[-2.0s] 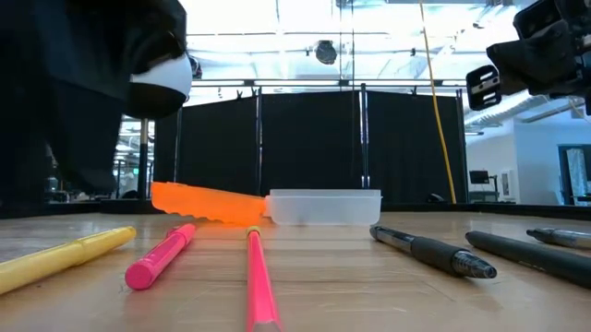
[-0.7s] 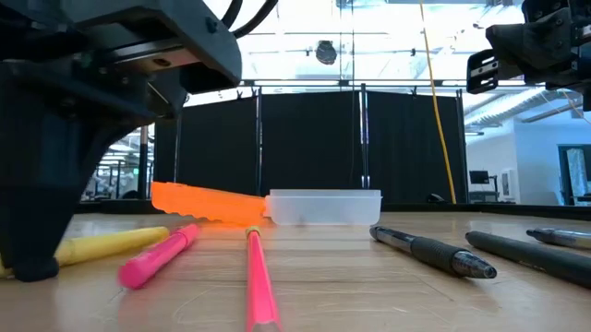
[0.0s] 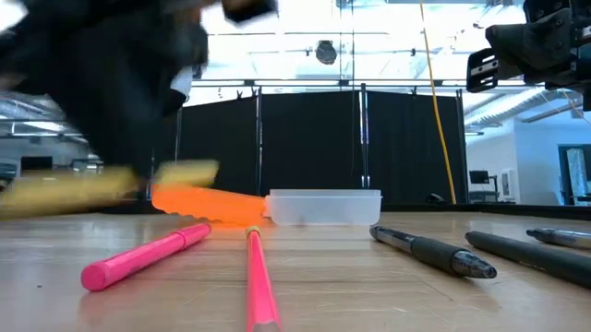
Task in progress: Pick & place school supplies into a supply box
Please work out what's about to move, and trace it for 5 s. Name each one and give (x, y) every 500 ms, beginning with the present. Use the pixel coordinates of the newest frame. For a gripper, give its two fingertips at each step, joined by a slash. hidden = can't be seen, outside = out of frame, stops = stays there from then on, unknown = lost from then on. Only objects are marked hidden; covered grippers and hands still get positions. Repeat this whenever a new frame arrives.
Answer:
yellow marker: (106, 187) (206, 109) (296, 129) (308, 181) (307, 188) (299, 190) (300, 190) hidden hidden hidden hidden
robot's left gripper: (118, 179)/(124, 177) (247, 83)/(250, 81) (297, 140)/(299, 138) (311, 188)/(313, 187) (309, 192)/(312, 191) (300, 195)/(303, 194) (301, 194)/(306, 193) (311, 189)/(316, 187) (267, 24)/(268, 24) outside (76, 161)/(77, 160)
robot's right gripper: (491, 18)/(491, 18) (491, 18)/(491, 18) (491, 21)/(491, 21) (491, 21)/(491, 21) (491, 19)/(491, 19) (491, 19)/(491, 19) (491, 19)/(491, 19) (492, 19)/(492, 19) (492, 26)/(492, 26) stops

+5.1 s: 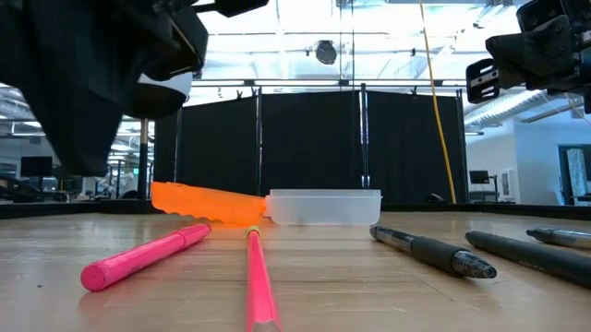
pink marker: (145, 256) (145, 256) (145, 256) (187, 221) (220, 193) hidden hidden hidden hidden hidden hidden
black marker: (534, 256) (534, 256) (534, 256) (534, 256) (537, 256) (550, 255) stops
robot's left gripper: (96, 161)/(97, 161) (195, 174)/(234, 158) (107, 268)/(167, 261) (128, 299)/(134, 298) (233, 139)/(237, 138) (291, 70)/(291, 69) (293, 46)/(293, 45) outside (183, 83)/(183, 83) (181, 116)/(182, 115) (184, 110)/(185, 110)
robot's right gripper: (492, 29)/(492, 29) (492, 28)/(492, 28) (492, 28)/(492, 28) (491, 27)/(491, 27) (491, 28)/(491, 28) (491, 28)/(491, 28) (491, 37)/(491, 37) (488, 46)/(488, 46) (483, 52)/(483, 52) (477, 75)/(477, 75) outside

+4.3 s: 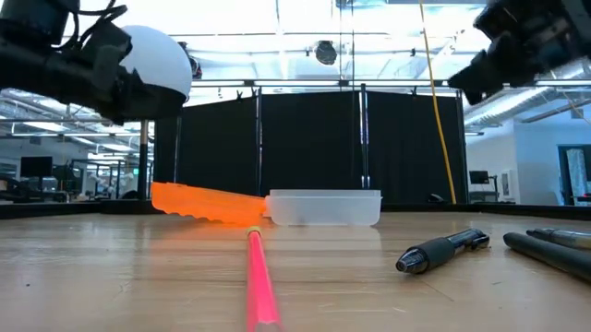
pink marker: hidden hidden hidden hidden hidden hidden (564, 189) (461, 85) (363, 75) (315, 125) (299, 156)
robot's right gripper: (453, 70)/(453, 70) (569, 92)/(569, 92) outside outside outside outside outside (488, 75)/(487, 76) (359, 56)/(360, 58) (309, 118)/(310, 120) (294, 156)/(295, 158)

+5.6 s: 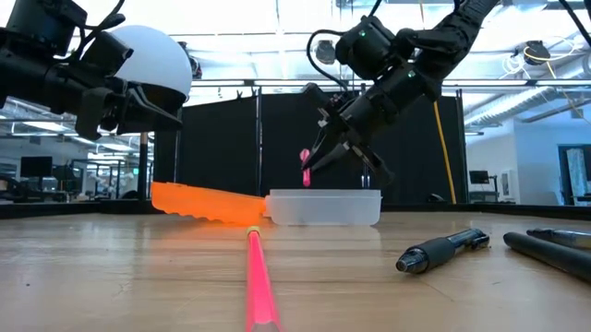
robot's left gripper: (183, 121)/(182, 122) (183, 120)/(183, 121) (183, 120)/(183, 121) (184, 120)/(183, 120) (186, 110)/(185, 110) (187, 67)/(187, 66) (187, 75)/(186, 74) (184, 105)/(183, 104) (160, 173)/(161, 172) (173, 140)/(173, 138) (193, 8)/(193, 8)
robot's right gripper: (302, 165)/(303, 167) (298, 185)/(300, 187) (303, 198)/(304, 200) (298, 193)/(306, 201) (298, 88)/(303, 96) (355, 71)/(355, 71) (411, 48)/(411, 48) (427, 67)/(427, 67) (432, 61)/(432, 61) (434, 88)/(434, 88) (444, 78)/(444, 78)

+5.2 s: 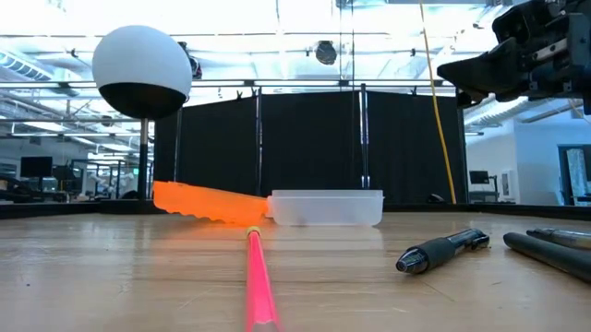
pink pencil: (260, 281) (260, 281) (260, 281) (260, 281) (260, 281) (260, 281) (260, 281) (260, 281) (260, 281) (203, 284) (203, 284)
robot's left gripper: (186, 0)/(186, 0) (259, 21)/(260, 20) (302, 86)/(305, 84) (238, 153)/(242, 152) (298, 151)/(300, 150) (264, 159)/(266, 159) (216, 158)/(246, 154) (230, 197)/(277, 194) (231, 204)/(275, 203) (223, 249)/(269, 248) (226, 248)/(272, 247)
robot's right gripper: (443, 69)/(443, 69) (443, 71)/(443, 71) (442, 59)/(442, 59) (442, 45)/(442, 45) (442, 55)/(442, 55) (442, 59)/(442, 59) stops

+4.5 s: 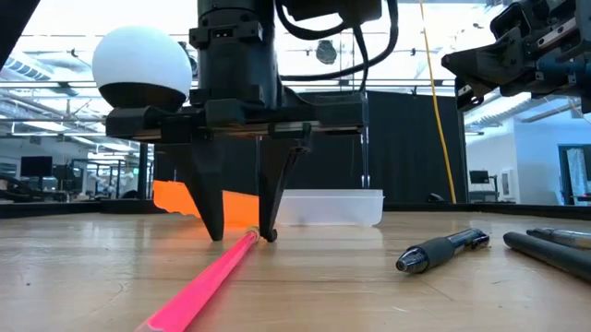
pink pencil: (203, 284) (203, 284) (203, 284) (203, 284) (203, 284) (156, 279) (164, 241) (231, 183) (297, 125) (293, 147) (290, 168)
robot's left gripper: (223, 249)/(269, 248) (226, 248)/(272, 247) (228, 248)/(274, 247) (232, 249)/(279, 247) (242, 250)/(292, 245) (258, 249)/(266, 248) (272, 157)/(274, 156) (325, 83)/(326, 82) (311, 136)/(313, 135) (306, 193)/(308, 192) (298, 202)/(300, 202)

